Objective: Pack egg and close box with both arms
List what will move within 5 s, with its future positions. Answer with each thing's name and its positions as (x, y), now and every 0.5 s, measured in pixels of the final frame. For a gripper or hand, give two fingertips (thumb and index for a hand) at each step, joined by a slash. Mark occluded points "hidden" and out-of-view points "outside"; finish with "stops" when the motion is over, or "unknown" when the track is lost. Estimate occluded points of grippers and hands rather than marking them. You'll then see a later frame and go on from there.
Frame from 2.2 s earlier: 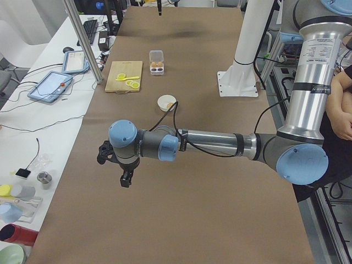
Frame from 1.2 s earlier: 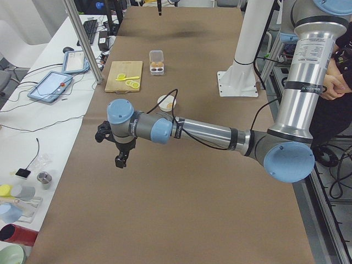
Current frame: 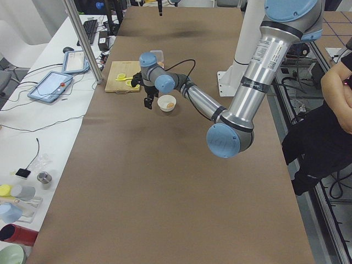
human hand on the left: outside outside outside outside outside outside outside (340, 162)/(339, 166) (328, 163)/(328, 168) (324, 163)/(325, 168) (323, 163)/(325, 168)
robot's left gripper: (151, 109)/(157, 98) (163, 103)/(168, 93) (167, 103)/(172, 94) (165, 106)/(169, 97) (165, 107)/(169, 98) (166, 107)/(171, 99) (167, 109)/(171, 100) stops

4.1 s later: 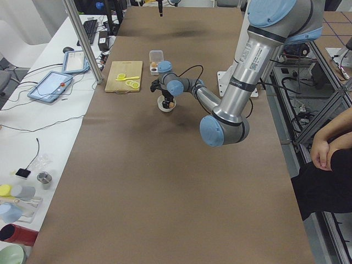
brown egg: (171, 104) (169, 101) (167, 98) (164, 93) (157, 79) (153, 69) (155, 66) (158, 64) (160, 64) (160, 66) (160, 68)
human hand on the left: (324, 163)/(325, 168) (324, 163)/(325, 168) (323, 163)/(325, 168) (323, 163)/(324, 168) (322, 163)/(324, 168) (321, 163)/(323, 168) (320, 163)/(322, 167) (319, 162)/(321, 167) (323, 157)/(325, 162) (333, 148)/(334, 153) (343, 139)/(342, 144)
robot's left gripper: (168, 110)/(172, 103) (168, 110)/(172, 103) (167, 107)/(171, 101) (161, 97)/(165, 90) (151, 80)/(154, 72) (146, 67)/(148, 59) (152, 61)/(152, 53) (153, 61)/(153, 53) (154, 62)/(153, 54) stops

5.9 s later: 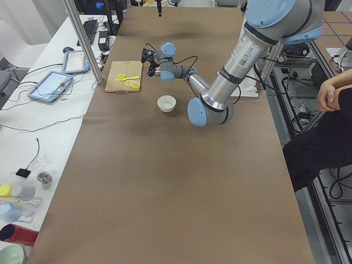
human hand on the left: (331, 100)/(332, 109) (310, 94)/(311, 103) (308, 99)/(309, 106) (307, 103)/(310, 110) outside outside (318, 76)/(319, 83) (327, 99)/(327, 105) (335, 122)/(334, 127) (336, 130)/(335, 135) (334, 132)/(333, 137)
robot's left gripper: (147, 74)/(149, 62) (136, 89)/(139, 77) (128, 111)/(133, 98) (129, 129)/(134, 116) (131, 143)/(137, 129) (131, 148)/(138, 134) (130, 147)/(137, 133) (132, 155)/(139, 141) (133, 158)/(140, 144) (132, 164)/(139, 148) (130, 174)/(139, 158)
robot's right gripper: (159, 17)/(159, 12) (157, 22)/(156, 17) (157, 24)/(156, 19) (159, 28)/(158, 24) (161, 39)/(159, 36) (157, 44)/(155, 41) (151, 51)/(149, 48) (151, 56)/(149, 53) (153, 59)/(152, 56) (149, 46)/(148, 42) (145, 26)/(145, 20)

